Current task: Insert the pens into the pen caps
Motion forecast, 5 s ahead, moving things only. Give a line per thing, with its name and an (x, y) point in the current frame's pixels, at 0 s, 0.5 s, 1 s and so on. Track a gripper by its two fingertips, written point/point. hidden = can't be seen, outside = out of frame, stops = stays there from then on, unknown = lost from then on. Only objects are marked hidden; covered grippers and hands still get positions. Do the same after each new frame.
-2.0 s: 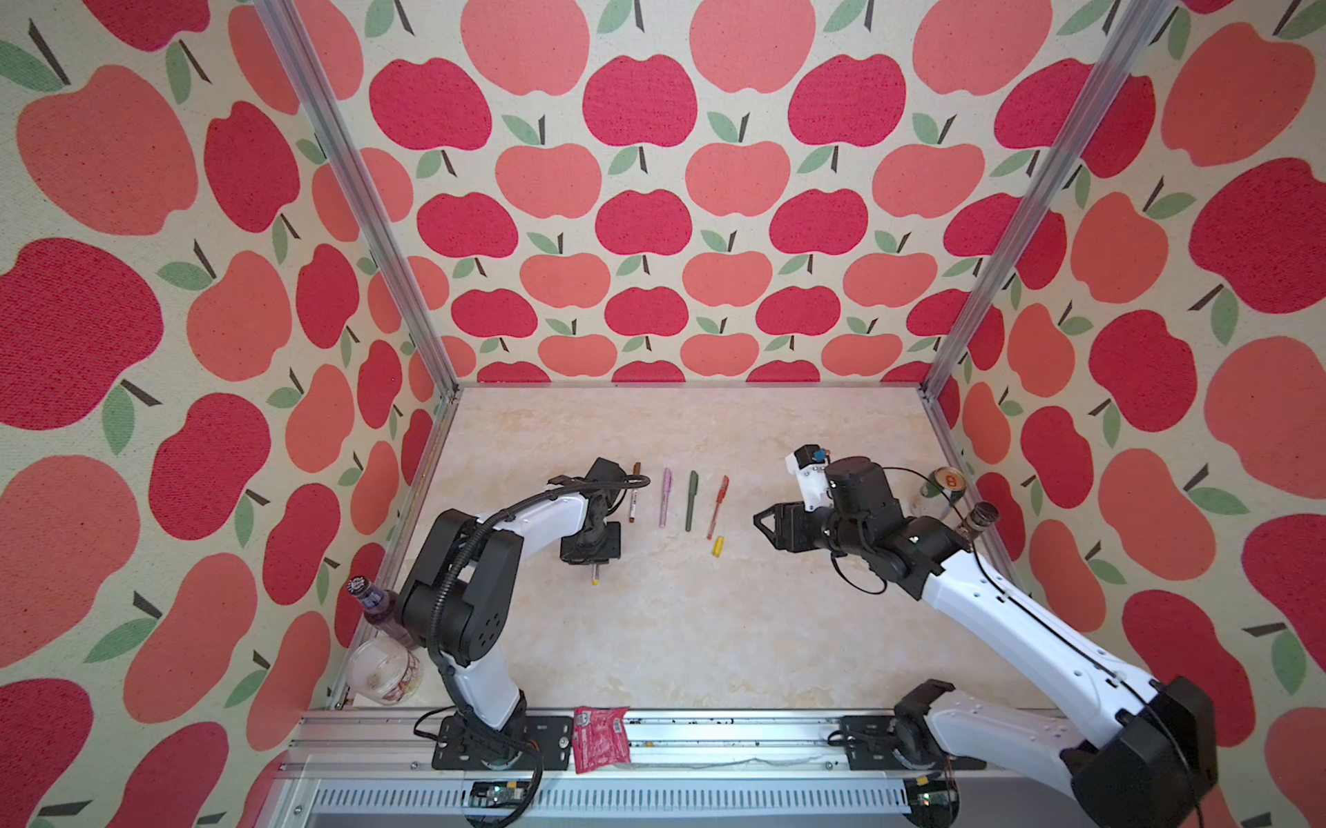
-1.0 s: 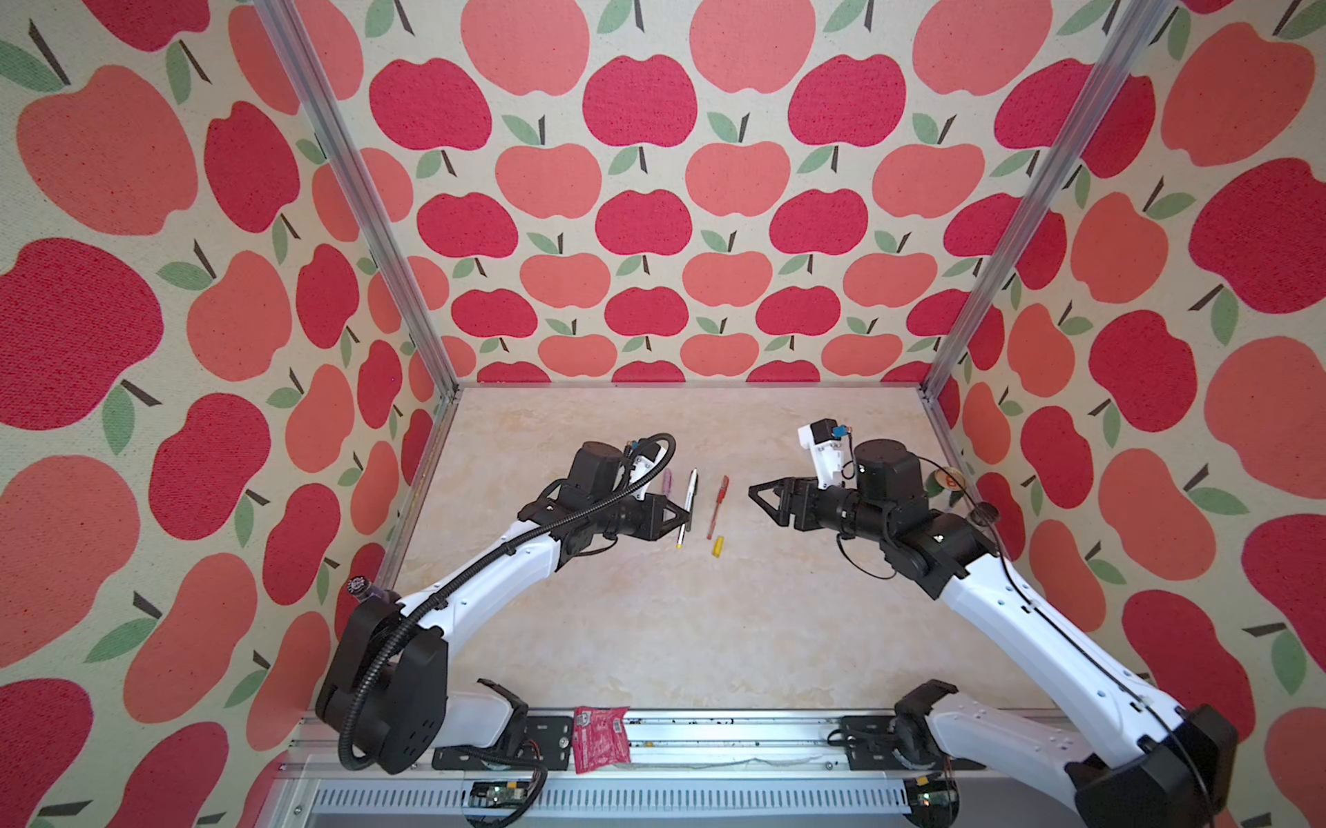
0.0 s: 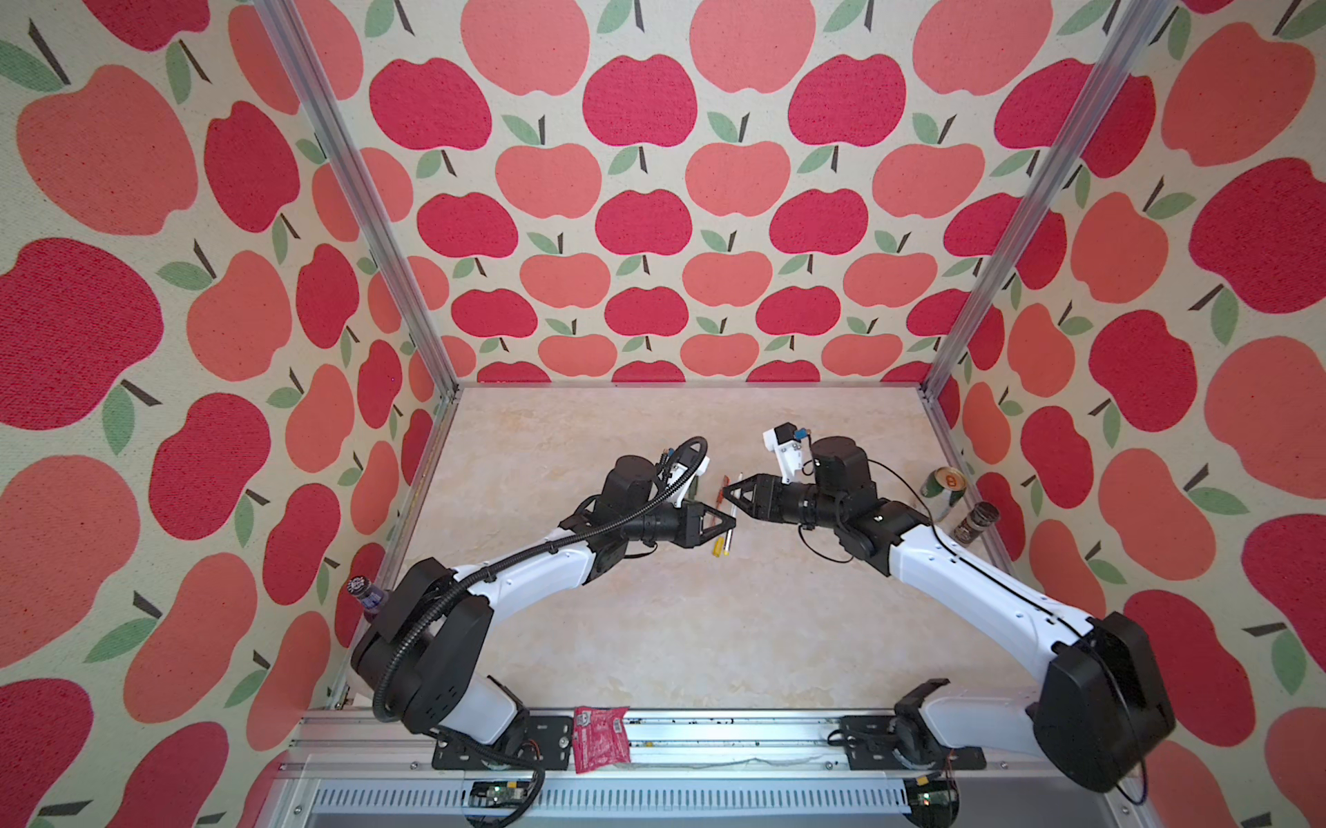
white pen: (731, 520) (731, 519) (731, 518) (731, 519) (692, 513) (656, 513) (640, 517) stops
left gripper: (736, 520)/(736, 526) (737, 522)/(737, 529) (739, 525)/(737, 531) (737, 528)/(737, 534) (699, 519)/(699, 525) (665, 518)/(665, 525) (650, 527)/(650, 533) stops
right gripper: (723, 491)/(748, 513) (725, 491)/(747, 512) (727, 491)/(746, 511) (726, 492)/(747, 514) (738, 505)/(759, 528) (730, 524)/(746, 544) (707, 540)/(717, 556) (699, 546)/(709, 563) (705, 544)/(716, 561) (720, 537)/(730, 556) (732, 525)/(740, 542)

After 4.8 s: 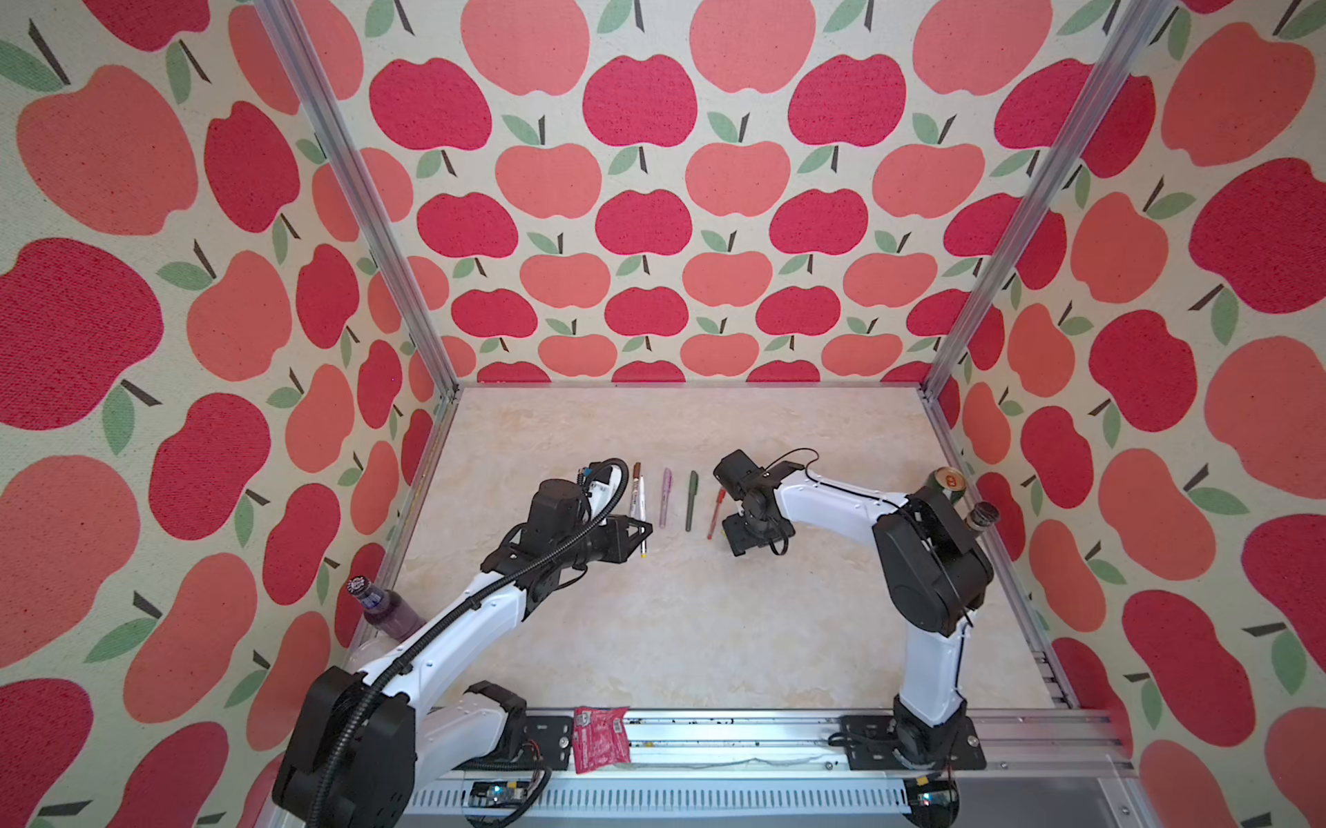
white pen: (642, 515) (642, 515) (638, 513) (636, 517) (634, 515) (631, 517) (630, 517) (630, 517) (632, 517) (662, 525) (700, 541)
left gripper: (653, 524)/(653, 532) (653, 524)/(653, 530) (649, 520)/(649, 526) (646, 526)/(646, 532) (644, 526)/(644, 532) (641, 525)/(641, 531) (640, 526)/(640, 532) (640, 526)/(640, 532) (642, 526)/(642, 534) (672, 536)/(672, 542) (707, 552)/(706, 558)
right gripper: (727, 536)/(738, 555) (740, 507)/(744, 524) (721, 503)/(742, 520) (711, 513)/(740, 534) (709, 515)/(736, 536) (706, 517)/(732, 535) (704, 527)/(728, 542) (700, 540)/(723, 551) (713, 549)/(729, 559) (734, 537)/(741, 544) (756, 511)/(760, 518)

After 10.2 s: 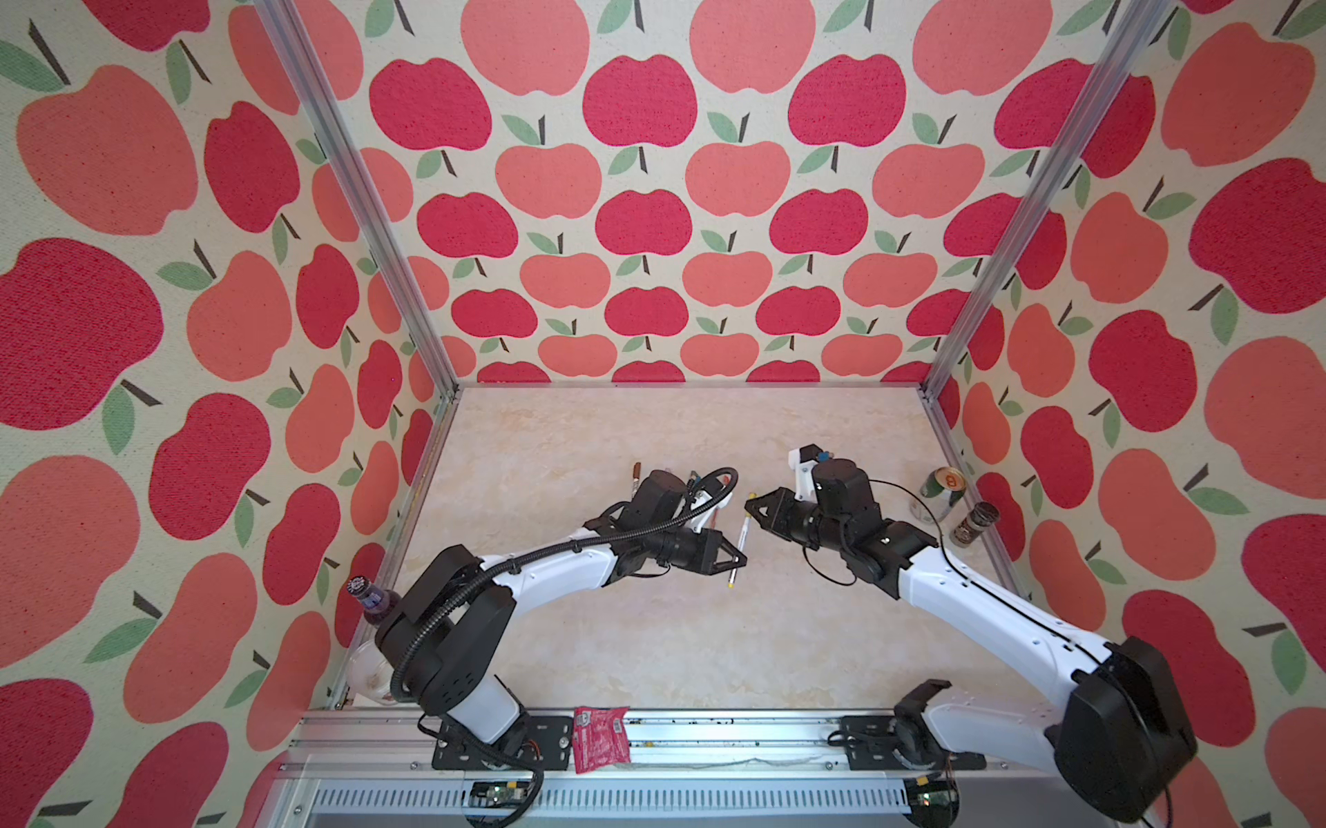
white pen: (738, 549) (736, 550) (729, 549) (714, 539) (708, 536) (706, 536) (705, 534) (701, 529) (700, 518) stops
yellow pen cap: (750, 509) (748, 518) (743, 513) (735, 500) (731, 497) (728, 499) (726, 501) (723, 495) (721, 484) stops
left gripper: (746, 559)/(744, 565) (744, 561)/(742, 567) (737, 558)/(735, 564) (721, 550)/(717, 556) (714, 552)/(710, 558) (713, 555)/(709, 561) (711, 552)/(707, 558) (707, 544)/(703, 551) (704, 531)/(700, 538) stops
right gripper: (744, 503)/(748, 509) (742, 512)/(746, 518) (738, 503)/(744, 513) (738, 494)/(742, 503) (732, 490)/(736, 500) (726, 492)/(730, 501) (721, 495)/(726, 503) (714, 489)/(721, 497) (712, 477)/(720, 486) stops

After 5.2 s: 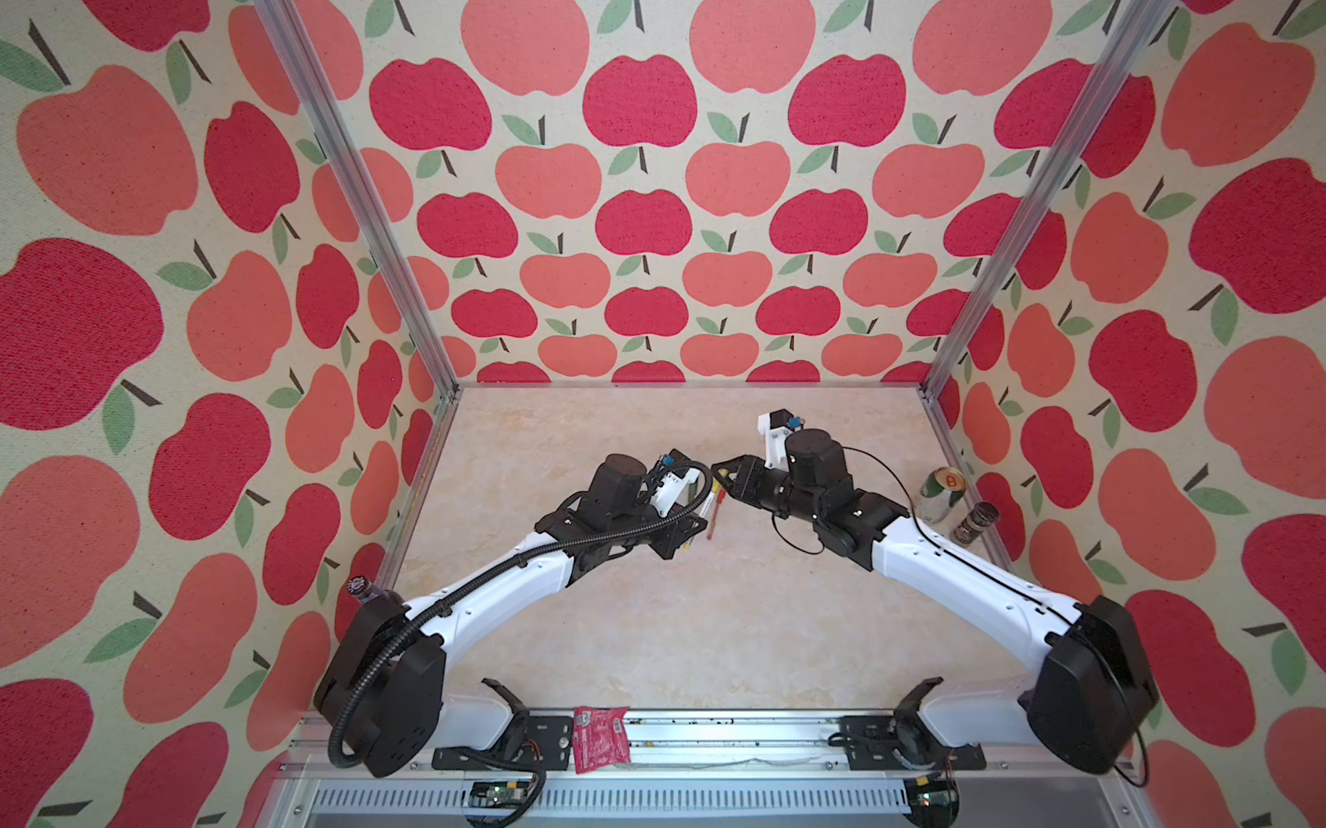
white pen: (702, 509) (711, 526) (730, 518) (743, 513) (746, 513) stops
yellow pen cap: (719, 480) hidden hidden hidden hidden hidden hidden (765, 491) stops
left gripper: (706, 522)/(702, 528) (719, 530)/(713, 538) (736, 526)/(727, 529) (747, 523)/(737, 523) (751, 521)/(740, 521) (756, 517)/(742, 517) (721, 479)/(708, 487) (595, 406)/(594, 435) (514, 482)/(525, 506) (522, 505)/(534, 528) (539, 501)/(549, 527)
right gripper: (713, 470)/(721, 482) (785, 435)/(806, 472) (816, 458)/(831, 495) (838, 473)/(848, 511) (844, 477)/(853, 514) (847, 480)/(856, 517) (854, 480)/(858, 516) (872, 476)/(864, 507) (866, 488)/(860, 521) (853, 496)/(847, 529) (852, 493)/(845, 526)

